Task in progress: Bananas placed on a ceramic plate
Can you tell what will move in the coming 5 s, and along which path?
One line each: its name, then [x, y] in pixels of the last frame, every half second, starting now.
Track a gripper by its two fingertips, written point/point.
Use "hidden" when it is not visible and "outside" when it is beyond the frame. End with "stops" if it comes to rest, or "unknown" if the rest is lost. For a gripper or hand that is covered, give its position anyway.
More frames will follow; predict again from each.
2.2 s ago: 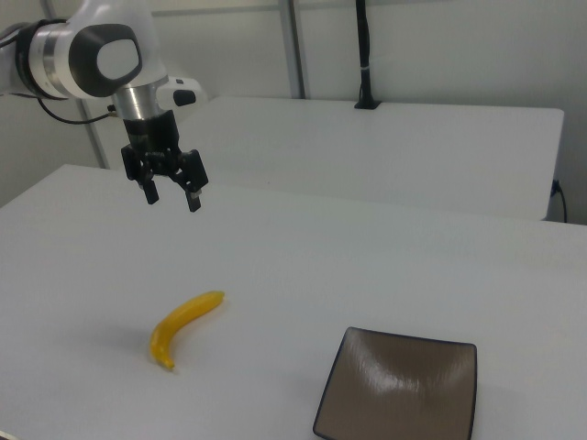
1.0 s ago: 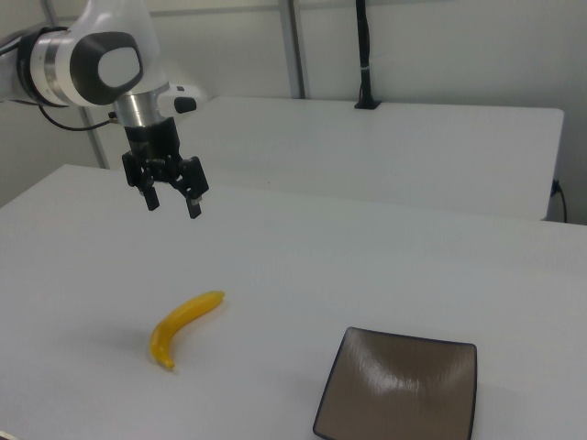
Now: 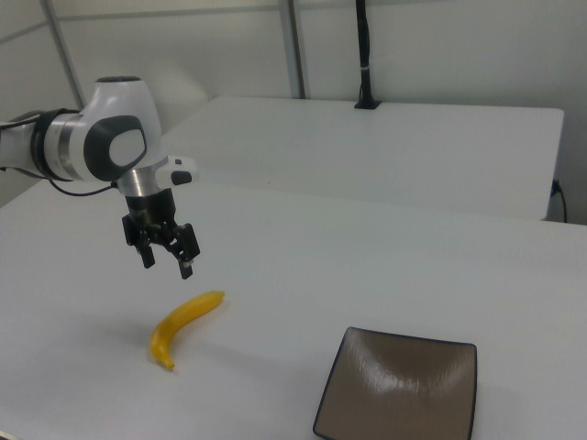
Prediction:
yellow banana: [178, 323] [178, 323] [178, 323] [178, 323] [177, 323] [176, 323] [179, 298] [187, 276] [203, 268] [232, 280] [281, 312]
gripper: [187, 277]/[153, 268] [186, 296]/[154, 285] [187, 314]/[156, 302] [187, 329]/[156, 317] [182, 335]/[161, 327] [176, 334]/[166, 330] [179, 313]/[169, 309] [184, 285]/[172, 282] [202, 275]/[188, 272] [229, 289]/[214, 286] [287, 313]/[269, 310]

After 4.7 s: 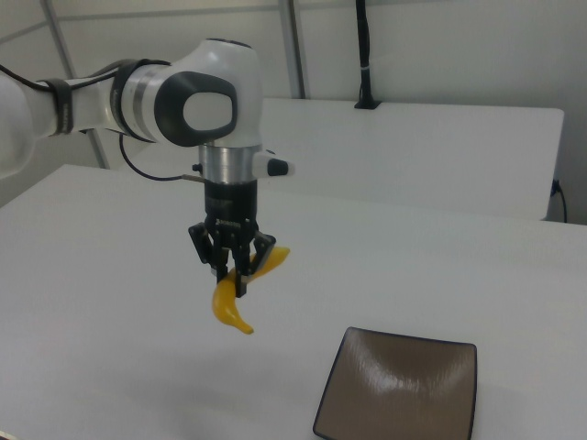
yellow banana: [241, 283] [299, 325] [356, 367] [385, 385] [392, 385] [398, 385] stops
gripper: [241, 296]/[226, 293] [311, 324]/[293, 320] [372, 352]/[352, 350] [401, 350]/[345, 345] [384, 333]/[327, 325] [323, 295]/[271, 284] [250, 257]/[204, 248] [215, 237]/[172, 230] [201, 223]/[161, 215] [190, 221]/[150, 212] [195, 216]/[155, 208]

